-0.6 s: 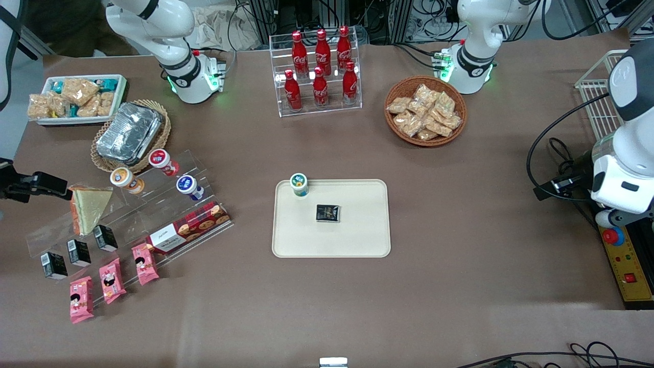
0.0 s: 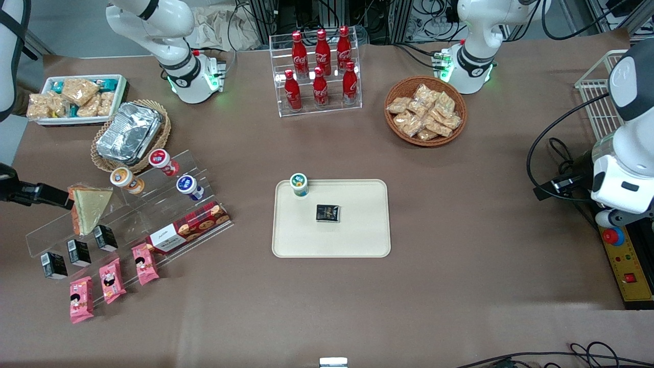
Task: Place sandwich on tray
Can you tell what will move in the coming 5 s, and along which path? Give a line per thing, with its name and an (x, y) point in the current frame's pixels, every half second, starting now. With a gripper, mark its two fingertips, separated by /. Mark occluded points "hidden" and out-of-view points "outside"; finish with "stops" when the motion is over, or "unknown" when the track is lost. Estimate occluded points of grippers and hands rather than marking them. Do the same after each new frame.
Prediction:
wrapped triangular sandwich: (89, 208) (89, 208) (89, 208) (89, 208) (89, 208) (89, 208) (89, 208) (88, 208) (70, 213) (74, 216) (102, 222)
black two-finger gripper: (73, 205)/(71, 197) (62, 212)/(62, 206) (56, 217)/(58, 213) (73, 212)/(75, 208) (84, 210)/(87, 206) (91, 208)/(95, 204) (94, 207)/(98, 203) (93, 207)/(96, 203) (76, 209)/(80, 203) (81, 207)/(84, 198) (106, 206)/(111, 194)

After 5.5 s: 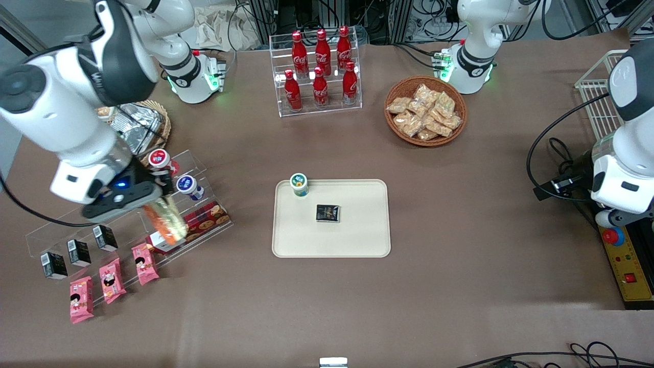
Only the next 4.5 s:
wrapped triangular sandwich: (167, 219) (239, 223) (307, 228) (336, 241) (336, 245) (328, 245) stops
black two-finger gripper: (159, 204)/(169, 194) (231, 213)/(242, 204) (298, 224)/(310, 215) (324, 239)/(335, 227) (325, 245)/(334, 234) (319, 251)/(327, 238) (284, 245)/(292, 228) (172, 221)/(172, 207) (87, 197)/(80, 184) (65, 176)/(59, 164)

